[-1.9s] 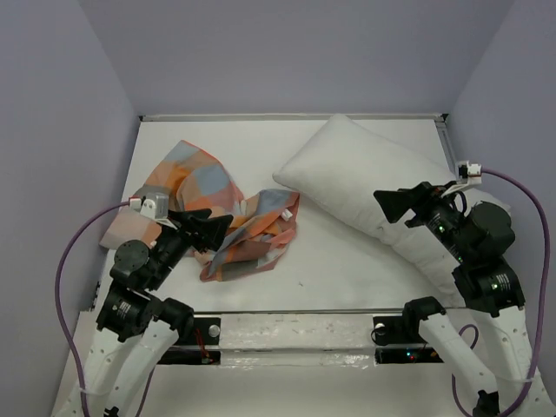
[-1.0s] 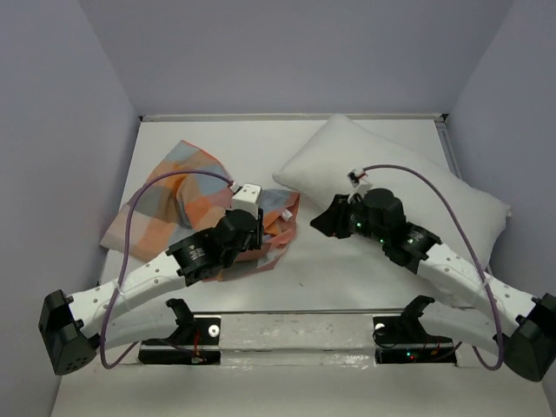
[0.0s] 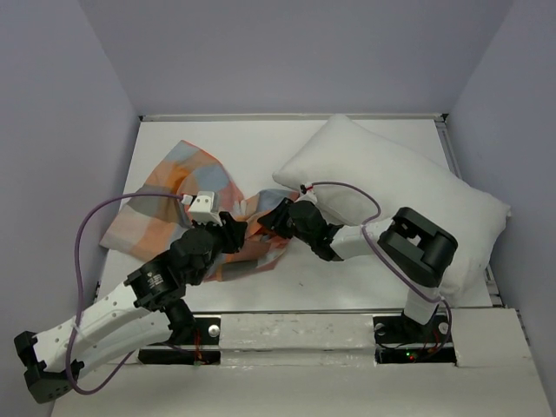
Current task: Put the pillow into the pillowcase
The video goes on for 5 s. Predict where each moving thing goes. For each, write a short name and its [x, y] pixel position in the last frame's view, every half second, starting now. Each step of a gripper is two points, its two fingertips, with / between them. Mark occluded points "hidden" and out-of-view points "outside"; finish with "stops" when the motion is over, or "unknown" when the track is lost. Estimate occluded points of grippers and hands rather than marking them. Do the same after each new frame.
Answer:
white pillow: [397, 200] [397, 200] [397, 200] [397, 200] [397, 200] [398, 199] [400, 197] [375, 237] [367, 252] [360, 243] [355, 233]
orange and blue checked pillowcase: [199, 216] [199, 215] [199, 214] [199, 213] [199, 212] [199, 212] [199, 211] [195, 208] [193, 207] [191, 206] [194, 201]
robot's left gripper: [236, 222]/[247, 223] [238, 226]/[258, 228] [235, 216]/[263, 219] [238, 197]/[246, 198] [245, 187]/[245, 187] [256, 183]/[256, 183] [259, 182]/[259, 182] [251, 174]/[251, 174] [252, 165]/[252, 165] [249, 168]/[249, 168] [249, 183]/[249, 183]
robot's right gripper: [259, 219]/[264, 221] [266, 199]/[266, 199] [263, 177]/[263, 177] [261, 174]/[261, 174] [264, 170]/[264, 170] [305, 159]/[330, 150] [343, 147]/[343, 147] [363, 162]/[363, 162] [318, 233]/[318, 233] [297, 220]/[297, 220] [290, 179]/[290, 179]

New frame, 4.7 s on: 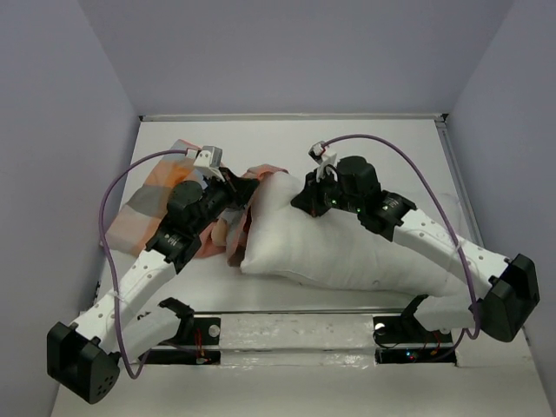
white pillow: [354, 237] [356, 230] [357, 223] [359, 217] [361, 216] [361, 216] [364, 214] [356, 216] [355, 225] [354, 233] [354, 233]
orange and blue checked pillowcase: [190, 206] [197, 198] [203, 191] [209, 185] [211, 184] [211, 184] [212, 184] [200, 187] [196, 193] [197, 199] [198, 200]
robot's left gripper: [257, 180]/[257, 180] [241, 177]/[241, 177] [242, 196]/[254, 197] [233, 218]/[239, 217] [244, 201]/[255, 199] [254, 193]/[254, 193] [245, 208]/[245, 208] [272, 215]/[272, 215] [280, 240]/[301, 249] [256, 173]/[277, 176] [267, 192]/[267, 192]
robot's right gripper: [291, 200]/[291, 200] [289, 174]/[289, 174] [302, 161]/[302, 161] [306, 158]/[306, 158] [305, 160]/[305, 160] [305, 159]/[305, 159] [324, 141]/[324, 141] [302, 157]/[302, 157] [293, 176]/[293, 176] [292, 194]/[292, 194] [294, 199]/[294, 199]

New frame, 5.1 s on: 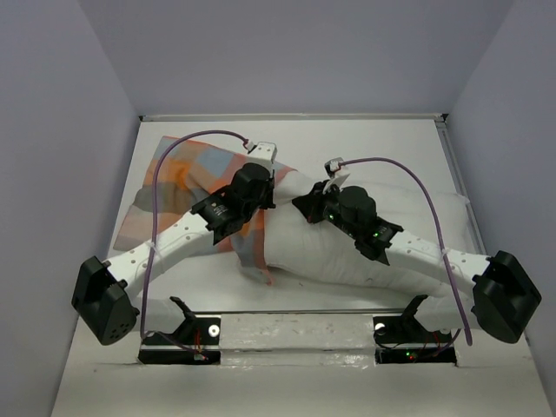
white pillow: [354, 233] [349, 231] [356, 229] [367, 227] [375, 225] [375, 224] [377, 220] [380, 224] [381, 229] [380, 226] [375, 223]
orange and blue checked pillowcase: [198, 200] [200, 199] [207, 196] [215, 192] [221, 189] [218, 189] [227, 184] [230, 185] [227, 188] stops
robot's left gripper: [270, 189]/[270, 189] [316, 176]/[316, 176] [324, 197]/[334, 197] [259, 215]/[275, 213] [262, 220]/[274, 220] [285, 205]/[285, 205] [273, 211]/[273, 211] [285, 219]/[286, 220] [277, 221]/[281, 222] [292, 228]/[292, 228] [313, 226]/[313, 226]
robot's right gripper: [293, 199]/[293, 199] [272, 204]/[272, 204] [299, 181]/[299, 181] [314, 172]/[314, 172] [314, 173]/[314, 173] [323, 161]/[323, 161] [330, 154]/[330, 154] [325, 165]/[325, 165] [323, 174]/[323, 174] [319, 164]/[319, 164] [325, 150]/[325, 150]

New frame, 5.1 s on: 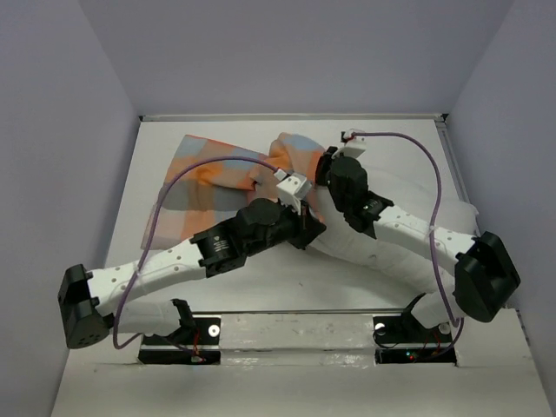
white pillow: [374, 222] [366, 222] [361, 222] [361, 221] [361, 221] [359, 218] [351, 224] [344, 225] [349, 224] [356, 224] [357, 224]
orange and blue checked pillowcase: [227, 189] [229, 203] [230, 213] [230, 213] [229, 213] [228, 212] [221, 206] [214, 201] [214, 196] [217, 193] [216, 192]
robot's left gripper: [326, 228]/[326, 228] [311, 233]/[331, 249] [267, 177]/[286, 179] [284, 164]/[302, 168] [291, 172]/[301, 176] [299, 167]/[299, 167] [318, 168]/[318, 168] [336, 168]/[336, 168] [300, 169]/[325, 170] [277, 228]/[300, 234] [283, 224]/[283, 224]
robot's right gripper: [316, 157]/[316, 157] [298, 192]/[298, 192] [307, 197]/[319, 197] [334, 201]/[340, 201] [332, 186]/[354, 185] [321, 184]/[323, 183] [311, 192]/[311, 192] [294, 186]/[294, 186] [316, 175]/[316, 175] [324, 170]/[324, 170] [321, 175]/[335, 176]

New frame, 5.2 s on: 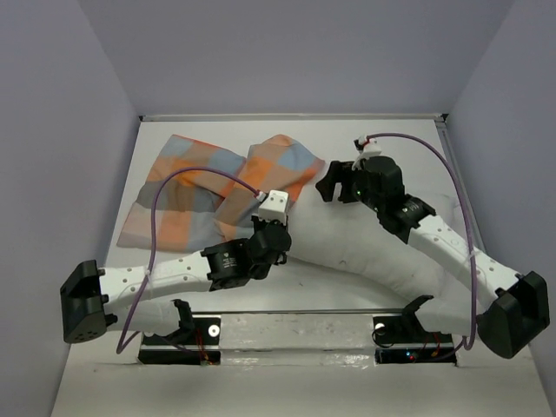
white pillow: [357, 224] [356, 226] [323, 207] [318, 236] [339, 233] [334, 187] [335, 156] [345, 146] [345, 147] [337, 187] [341, 210]
orange and blue checked pillowcase: [215, 192] [215, 193] [209, 231] [221, 269] [217, 236] [224, 185] [232, 155] [243, 145] [243, 143] [234, 155] [232, 175]
robot's left gripper: [282, 221]/[282, 221] [291, 220]/[291, 220] [336, 230]/[336, 230] [299, 219]/[299, 219] [283, 173]/[293, 174] [274, 130]/[302, 130] [243, 167]/[272, 166] [263, 130]/[288, 130] [260, 144]/[284, 145] [255, 166]/[280, 167] [266, 157]/[293, 163]
robot's right gripper: [315, 185]/[338, 182] [303, 213]/[303, 213] [288, 194]/[288, 194] [285, 228]/[285, 228] [291, 184]/[291, 184] [319, 118]/[331, 127] [332, 128]/[357, 127] [333, 186]/[358, 181] [340, 167]/[340, 167] [313, 202]/[313, 202] [318, 236]/[330, 230]

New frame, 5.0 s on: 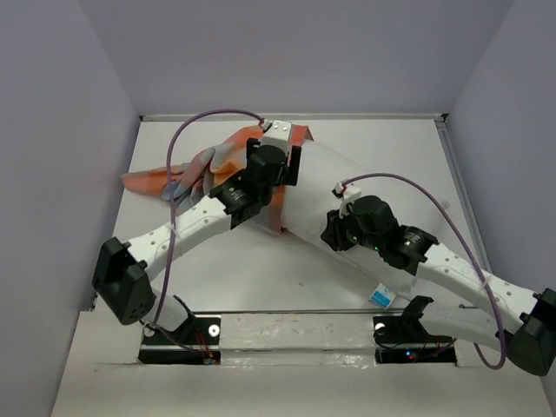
white pillow: [341, 209] [341, 212] [341, 212] [330, 214] [307, 226] [329, 238] [349, 237] stops
orange and blue checked pillowcase: [232, 175] [231, 177] [230, 177] [229, 176] [230, 171] [254, 178] [289, 169] stops
robot's left gripper: [265, 158]/[291, 164] [275, 143]/[297, 152] [280, 139]/[280, 139] [307, 136]/[307, 136] [321, 156]/[321, 156] [288, 159]/[319, 159] [196, 163]/[215, 151] [220, 185]/[232, 177] [208, 160]/[208, 160] [207, 186]/[216, 179] [224, 187]/[232, 182]
robot's right gripper: [320, 235]/[327, 231] [321, 214]/[335, 208] [316, 184]/[342, 176] [294, 187]/[294, 187] [285, 176]/[285, 176] [307, 183]/[307, 183] [340, 181]/[340, 181] [340, 183]/[340, 183] [336, 187]/[336, 187] [339, 190]/[339, 190] [339, 190]/[339, 190]

